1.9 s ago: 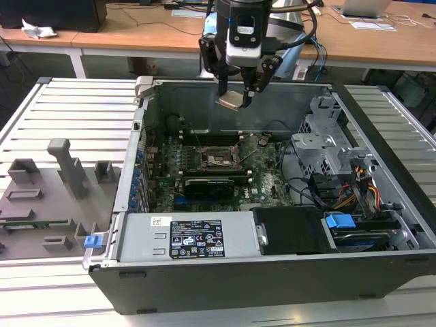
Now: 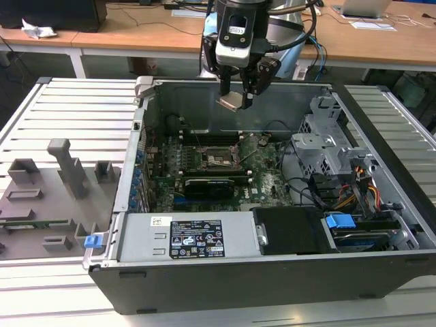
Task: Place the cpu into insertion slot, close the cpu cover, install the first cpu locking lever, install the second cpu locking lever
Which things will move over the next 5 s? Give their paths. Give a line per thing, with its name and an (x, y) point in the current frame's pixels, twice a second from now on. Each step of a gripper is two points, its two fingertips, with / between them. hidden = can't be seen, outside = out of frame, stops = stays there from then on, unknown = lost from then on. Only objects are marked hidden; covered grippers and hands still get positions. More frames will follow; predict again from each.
gripper: (245, 109)/(226, 99) (245, 109)/(227, 99) (245, 110)/(227, 100) (245, 111)/(227, 100) (244, 112)/(227, 101) (244, 114)/(228, 102) (244, 115)/(228, 103) (243, 116)/(229, 103) (240, 116)/(227, 103) stops

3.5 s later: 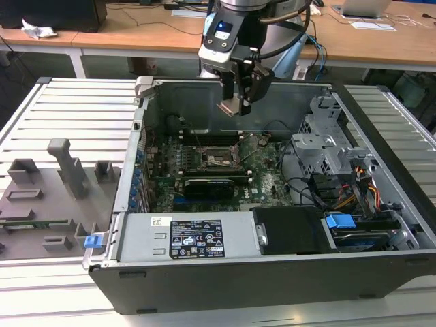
silver cpu: (231, 106) (230, 107) (229, 107) (228, 108) (225, 108) (223, 110) (223, 114) (223, 116) (223, 118) (223, 120) (223, 122)
gripper: (243, 116)/(229, 103) (240, 116)/(227, 103) (239, 117)/(226, 104) (239, 118)/(228, 105) (236, 119)/(226, 105) (234, 121)/(226, 107) (234, 124)/(227, 110) (233, 127)/(227, 112) (232, 129)/(228, 114) (232, 130)/(228, 116) (232, 132)/(227, 118)

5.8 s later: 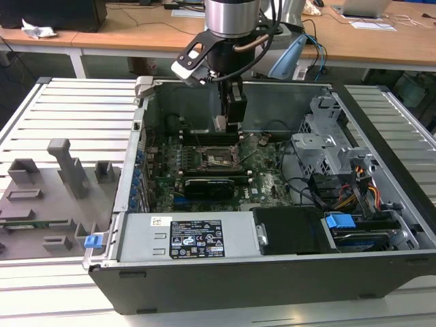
silver cpu: (223, 123) (223, 124) (223, 125) (223, 127) (223, 128) (223, 129) stops
gripper: (231, 134)/(227, 119) (231, 135)/(227, 120) (231, 136)/(227, 121) (231, 137)/(227, 122) (230, 139)/(227, 125) (230, 140)/(227, 125) stops

